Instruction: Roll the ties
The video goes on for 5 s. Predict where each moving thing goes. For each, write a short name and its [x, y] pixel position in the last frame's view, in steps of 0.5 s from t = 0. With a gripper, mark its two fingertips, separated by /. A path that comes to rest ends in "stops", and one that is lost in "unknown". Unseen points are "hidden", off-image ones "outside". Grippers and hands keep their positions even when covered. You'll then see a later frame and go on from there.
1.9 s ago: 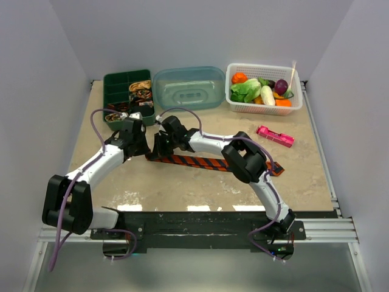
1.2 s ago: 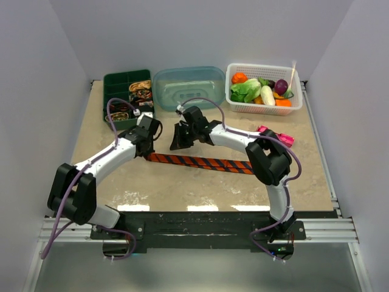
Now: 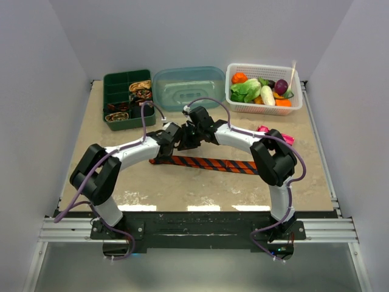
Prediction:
orange and navy striped tie: [219, 165] [220, 165] [220, 165] [220, 165] [220, 165] [220, 165] [220, 165] [219, 165] [214, 164] [210, 163] [208, 163]
robot's left gripper: [160, 157]/[164, 158] [162, 159]/[171, 160] [160, 157]/[171, 157] [157, 155]/[167, 153] [140, 157]/[150, 152] [147, 162]/[155, 156] [153, 161]/[157, 157] [154, 160]/[155, 159] [151, 154]/[152, 154] [151, 152]/[152, 152] [153, 152]/[155, 152]
robot's right gripper: [179, 149]/[179, 149] [179, 149]/[179, 149] [178, 150]/[178, 150] [167, 151]/[167, 151] [160, 156]/[160, 156] [162, 159]/[162, 159] [162, 159]/[162, 159] [162, 160]/[162, 160] [160, 156]/[160, 156] stops

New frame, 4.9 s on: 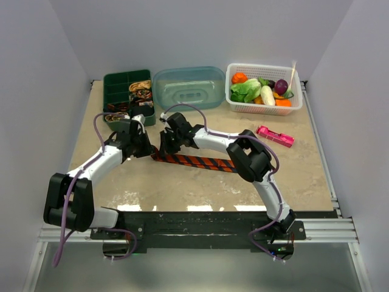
robot's left gripper: [152, 152]/[154, 152] [156, 152]/[158, 152] [149, 151]/[151, 151] [148, 152]/[150, 152] [153, 155]/[154, 155] [155, 157]/[163, 158] [162, 156]/[172, 157] [166, 157]/[177, 158] [156, 145]/[166, 143] [149, 158]/[157, 152] [151, 161]/[159, 155]
robot's right gripper: [159, 156]/[159, 156] [156, 157]/[156, 157] [158, 157]/[158, 157] [170, 145]/[170, 145] [175, 145]/[175, 145] [176, 147]/[176, 147] [176, 148]/[176, 148] [176, 148]/[176, 148] [174, 148]/[174, 148] [166, 148]/[166, 148] [169, 153]/[169, 153]

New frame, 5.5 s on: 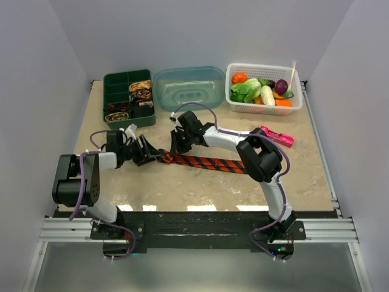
orange and navy striped tie: [208, 164] [208, 164] [208, 164] [206, 163] [203, 162] [201, 162] stops
robot's left gripper: [155, 159]/[161, 154] [162, 158]/[163, 157] [162, 158]/[163, 156] [155, 153]/[157, 152] [153, 150]/[156, 150] [151, 149]/[154, 149] [146, 149]/[149, 149] [148, 152]/[151, 152] [151, 153]/[154, 154] [155, 154]/[165, 156] [158, 154]/[172, 155]
robot's right gripper: [170, 155]/[170, 155] [171, 155]/[171, 155] [170, 155]/[170, 155] [170, 154]/[170, 154] [164, 153]/[164, 153] [158, 159]/[158, 159] [167, 148]/[167, 148] [175, 149]/[175, 149] stops

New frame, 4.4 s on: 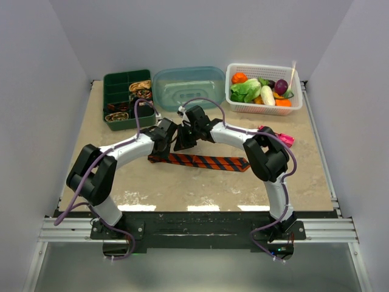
orange and navy striped tie: [199, 161] [199, 161] [199, 161] [199, 161] [199, 161] [199, 161] [199, 161] [198, 161] [191, 159] stops
robot's left gripper: [154, 154]/[163, 155] [158, 154]/[171, 156] [145, 146]/[160, 144] [143, 159]/[152, 152] [145, 158]/[154, 151] [151, 157]/[158, 152] [156, 157]/[159, 155] [155, 155]/[157, 154] [145, 151]/[148, 150] stops
robot's right gripper: [175, 150]/[175, 150] [175, 150]/[175, 150] [171, 150]/[171, 150] [161, 151]/[161, 151] [165, 155]/[165, 155] [165, 155]/[165, 155] [164, 155]/[164, 155] [166, 154]/[166, 154] [168, 156]/[168, 156] [161, 155]/[161, 155] [156, 161]/[156, 161]

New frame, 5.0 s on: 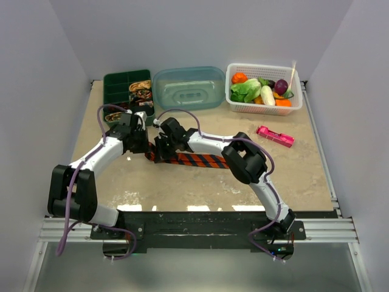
robot's left gripper: [147, 150]/[150, 150] [146, 149]/[149, 149] [144, 149]/[147, 149] [146, 152]/[150, 153] [150, 154]/[154, 155] [154, 155]/[163, 157] [157, 153]/[170, 156] [148, 143]/[163, 143] [134, 147]/[147, 141] [138, 152]/[150, 146] [141, 155]/[152, 150]
robot's right gripper: [156, 161]/[156, 161] [159, 161]/[159, 161] [174, 144]/[174, 144] [175, 147]/[175, 147] [176, 148]/[176, 148] [176, 149]/[176, 149] [176, 149]/[176, 149] [170, 148]/[170, 148] [151, 147]/[151, 147] [158, 156]/[158, 156] [166, 155]/[166, 155]

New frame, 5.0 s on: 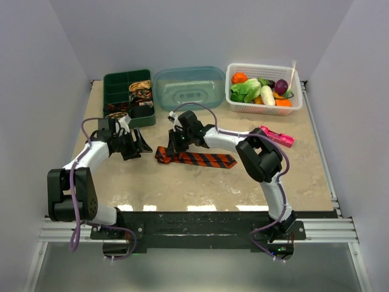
robot's left gripper: [141, 155]/[152, 150] [150, 158]/[151, 158] [159, 168]/[159, 168] [161, 166]/[161, 166] [162, 165]/[162, 165] [166, 161]/[166, 161] [163, 163]/[164, 163] [153, 157]/[165, 154] [149, 151]/[158, 145] [153, 154]/[161, 148] [156, 155]/[163, 150]
robot's right gripper: [167, 154]/[167, 154] [163, 152]/[163, 152] [159, 139]/[159, 139] [165, 145]/[165, 145] [165, 148]/[165, 148] [165, 148]/[165, 148] [167, 144]/[167, 144] [172, 136]/[172, 136] [167, 145]/[167, 145] [170, 149]/[170, 149] [172, 155]/[172, 155]

